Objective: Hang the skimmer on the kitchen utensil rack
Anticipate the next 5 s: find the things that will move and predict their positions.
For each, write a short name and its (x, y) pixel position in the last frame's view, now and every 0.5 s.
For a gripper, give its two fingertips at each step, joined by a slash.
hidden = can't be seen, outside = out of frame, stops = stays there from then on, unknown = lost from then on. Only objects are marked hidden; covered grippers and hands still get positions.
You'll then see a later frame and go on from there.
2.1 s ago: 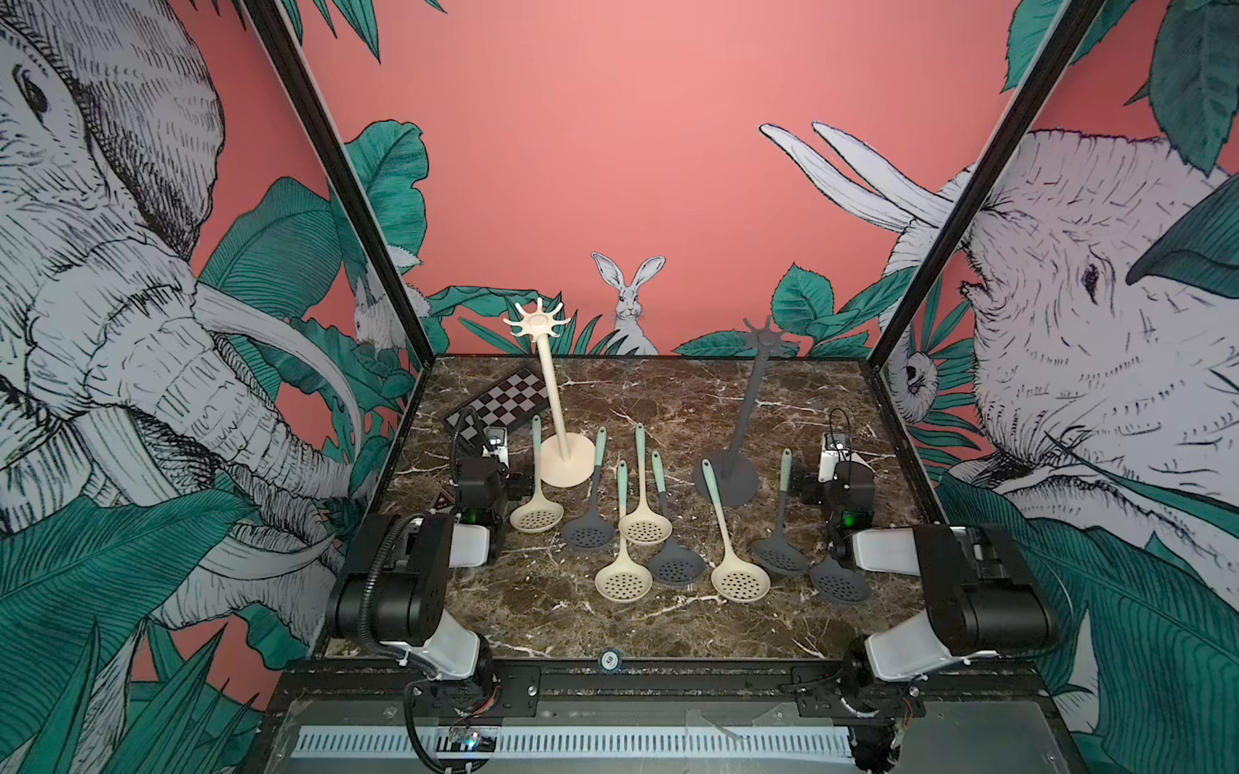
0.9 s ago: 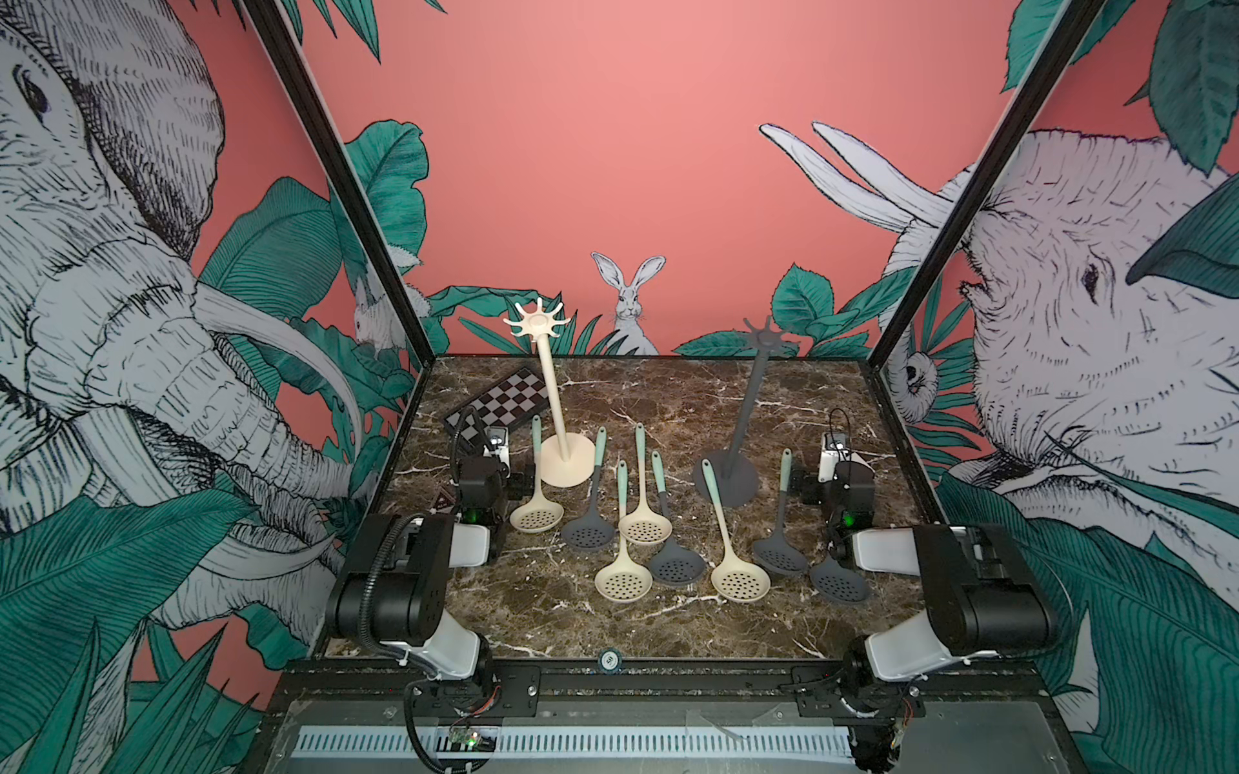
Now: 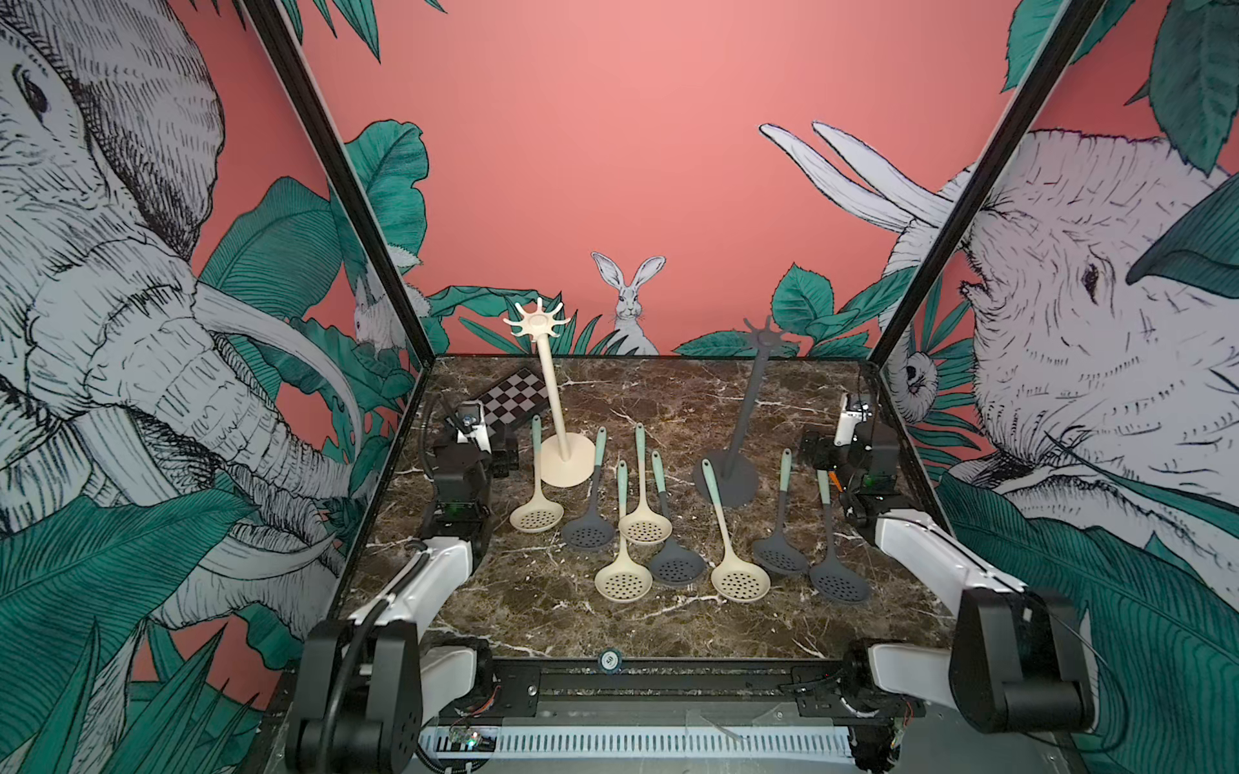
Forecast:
gray skimmer with mint handle: (832, 550) (832, 550) (832, 550) (832, 550) (832, 550) (833, 534) (834, 518) (851, 477) (882, 390) (781, 347) (683, 353)
robot's left gripper: (458, 430)/(506, 427) (463, 430)/(508, 422) (482, 438)/(524, 430) (487, 440)/(528, 432) (490, 432)/(530, 424) (488, 433)/(529, 424) (488, 433)/(528, 424) (485, 423)/(526, 414) (463, 378)/(505, 377) (558, 327)/(585, 352) (629, 335)/(649, 355)
robot's right gripper: (807, 424)/(854, 430) (813, 475)/(849, 500) (834, 550)/(874, 582) (834, 581)/(870, 613) (839, 588)/(860, 611) (847, 589)/(854, 598) (852, 585)/(853, 586) (877, 550)/(878, 551) (917, 462)/(918, 462) (782, 406)/(783, 406) (736, 401)/(736, 401)

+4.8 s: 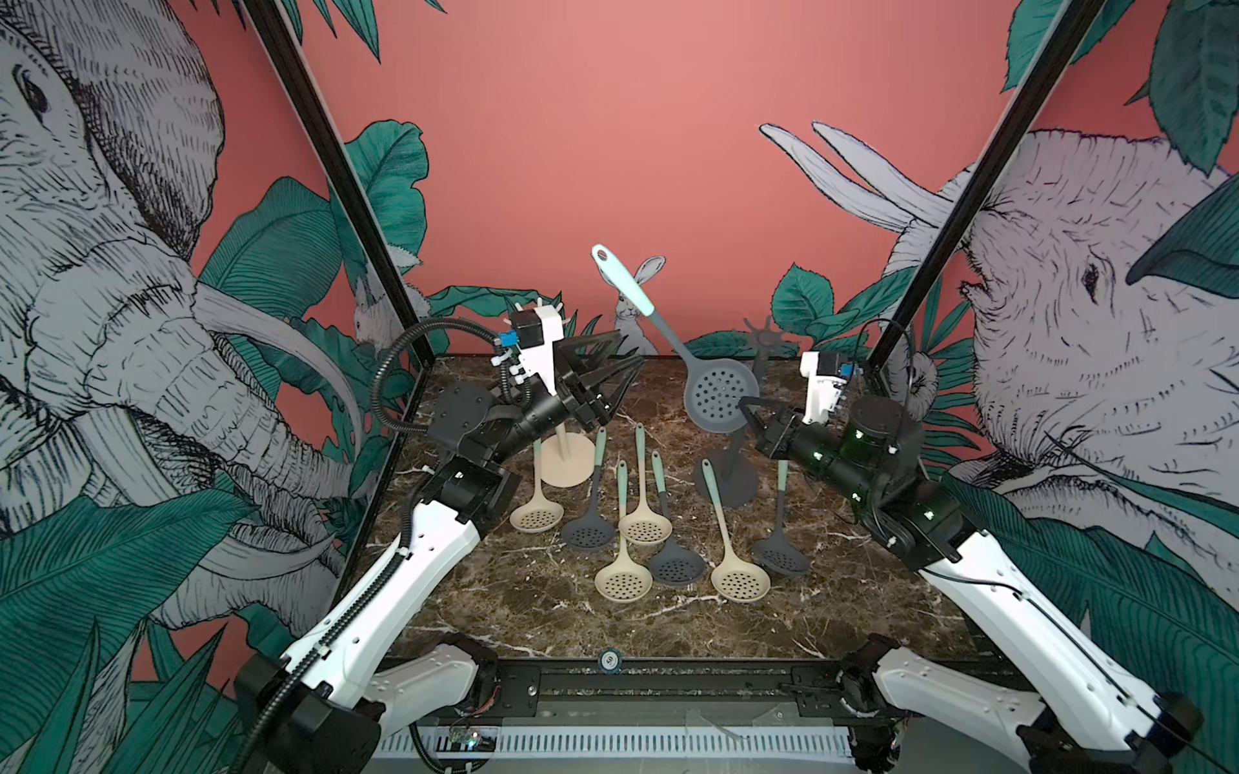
gray skimmer with mint handle: (685, 352) (678, 356) (670, 366) (677, 390) (684, 416) (699, 442) (728, 465) (737, 480) stops
robot's left gripper: (619, 335)/(640, 359) (634, 326)/(652, 341) (644, 325)/(645, 326) (655, 343)/(657, 345) (688, 374)/(689, 375) (693, 374)/(696, 380) (668, 359)/(684, 391) (674, 366)/(691, 393) stops
robot's right gripper: (742, 400)/(743, 400) (728, 405)/(728, 405) (720, 413)/(721, 414) (733, 415)/(752, 413) (684, 423)/(696, 416) (679, 427)/(679, 427) (727, 463)/(728, 462) (732, 481)/(733, 480) (733, 475)/(733, 475) stops

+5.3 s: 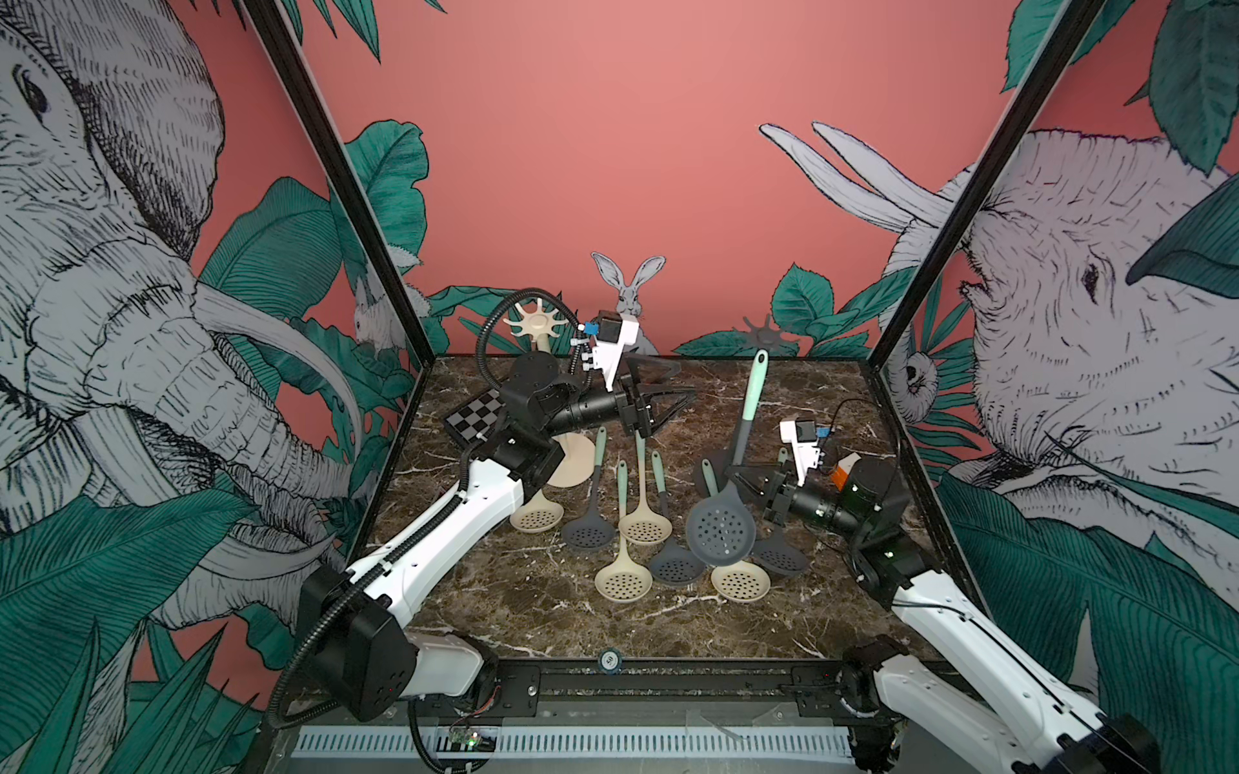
gray skimmer with mint handle: (730, 478) (732, 476) (734, 459) (737, 441) (741, 430) stops
gray skimmer with mint handle: (780, 526) (780, 526) (780, 526) (780, 526) (780, 526) (780, 526) (780, 525) (807, 503) (842, 469) (808, 400) (743, 395)
robot's left gripper: (680, 367)/(695, 391) (681, 368)/(696, 392) (682, 369)/(697, 393) (682, 369)/(697, 393) (681, 368)/(695, 393) (669, 371)/(685, 400) (667, 372)/(684, 401) (679, 370)/(696, 394) (673, 368)/(690, 395) (672, 347)/(688, 372) (685, 336)/(700, 356)
robot's right gripper: (727, 469)/(728, 469) (729, 468)/(730, 468) (727, 476)/(732, 474) (740, 478)/(758, 477) (768, 465)/(791, 474) (801, 538)/(820, 558) (791, 563)/(805, 582) (804, 565)/(804, 565) (862, 533)/(862, 533) (841, 450)/(841, 450) (765, 452)/(765, 452)

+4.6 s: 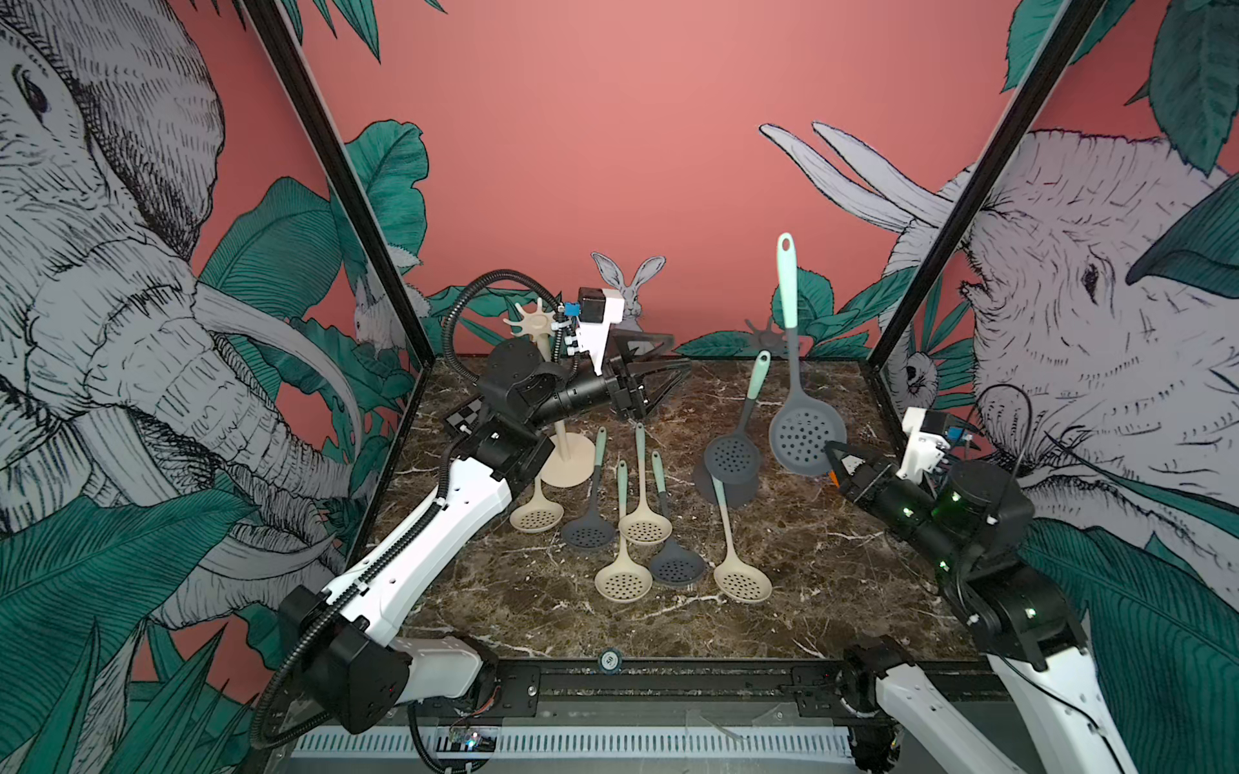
gray skimmer with mint handle: (800, 381) (722, 401) (710, 393) (709, 401) (714, 419) (718, 437) (718, 445) (715, 445) (717, 445) (776, 467) (801, 490)
robot's left gripper: (673, 341)/(689, 365) (687, 337)/(701, 355) (694, 343)/(700, 350) (700, 354)/(701, 356) (725, 403)/(725, 404) (723, 399)/(724, 401) (718, 392)/(720, 394) (716, 390)/(718, 391) (712, 385)/(719, 389) (683, 370)/(706, 386) (682, 371)/(705, 389)
robot's right gripper: (824, 444)/(824, 444) (760, 451)/(761, 451) (748, 446)/(748, 446) (758, 450)/(769, 451) (719, 436)/(729, 433) (726, 437)/(739, 432) (717, 430)/(732, 427) (701, 429)/(709, 428) (705, 428)/(708, 428) (754, 442)/(756, 441) (791, 481)/(794, 480)

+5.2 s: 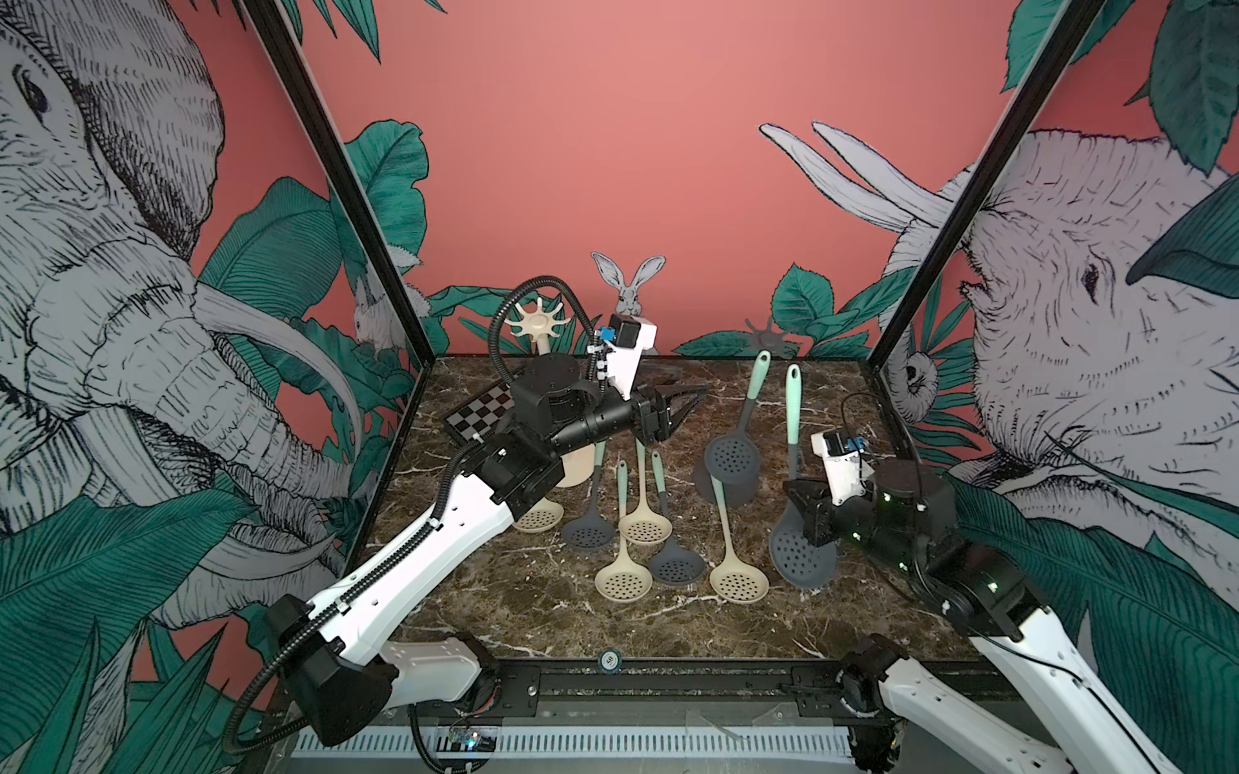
gray skimmer with mint handle: (798, 501) (792, 486) (788, 484) (784, 479) (777, 473) (766, 440) stops
robot's right gripper: (785, 483)/(788, 482) (780, 471)/(783, 470) (776, 468)/(778, 467) (770, 466)/(772, 465) (764, 465)/(774, 463) (782, 470)/(803, 471) (781, 545)/(803, 562) (765, 567)/(779, 584) (756, 575)/(760, 580) (751, 566)/(751, 566) (737, 569)/(738, 569)

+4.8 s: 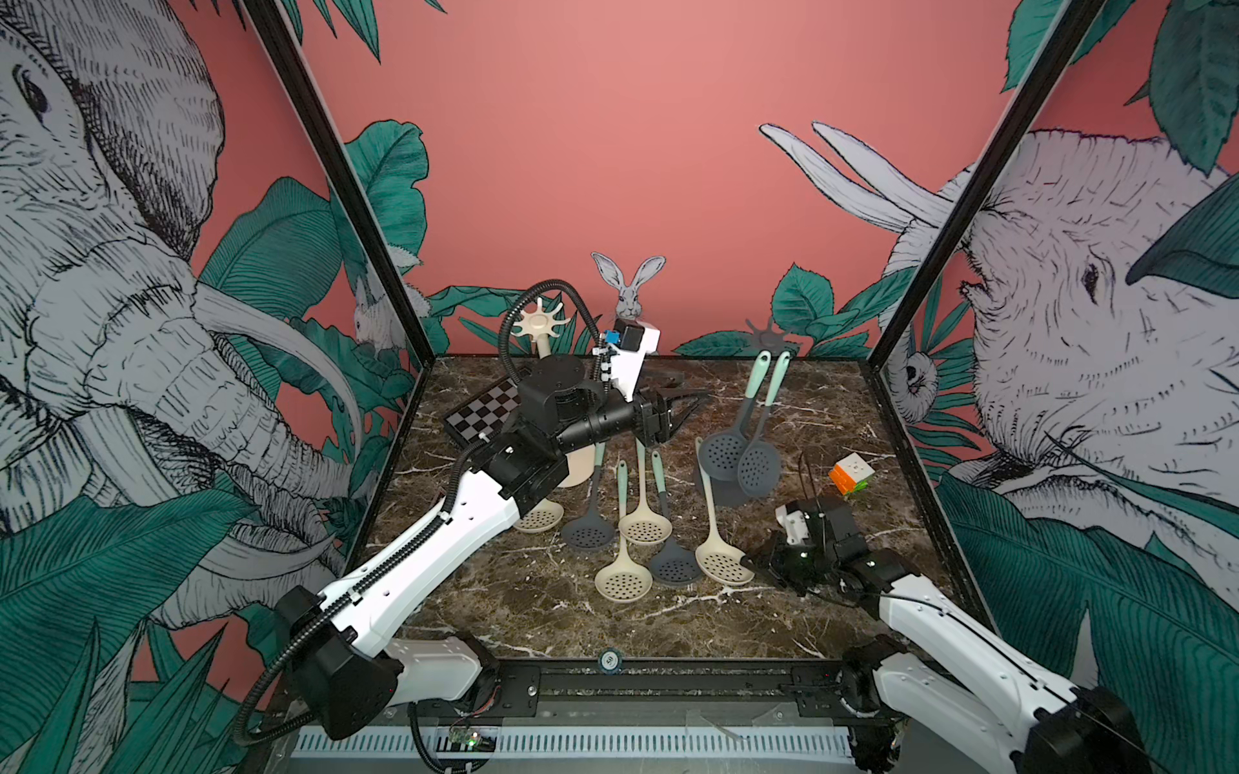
cream skimmer with mint handle: (718, 532) (709, 530) (726, 491) (736, 462) (726, 453) (718, 446) (716, 455) (719, 466) stops
robot's left gripper: (683, 377)/(705, 394) (682, 376)/(703, 393) (673, 373)/(695, 389) (680, 373)/(698, 390) (698, 378)/(711, 390) (711, 382)/(713, 383) (717, 396)/(718, 398) (718, 403)/(719, 404) (697, 381)/(711, 411) stops
robot's right gripper: (742, 561)/(742, 562) (738, 563)/(739, 563) (758, 525)/(759, 526) (768, 497)/(768, 497) (758, 488)/(758, 488) (748, 487)/(760, 484) (707, 437)/(716, 429) (701, 437)/(702, 435) (733, 443)/(734, 442) (721, 446)/(722, 445) (720, 442)/(721, 442)

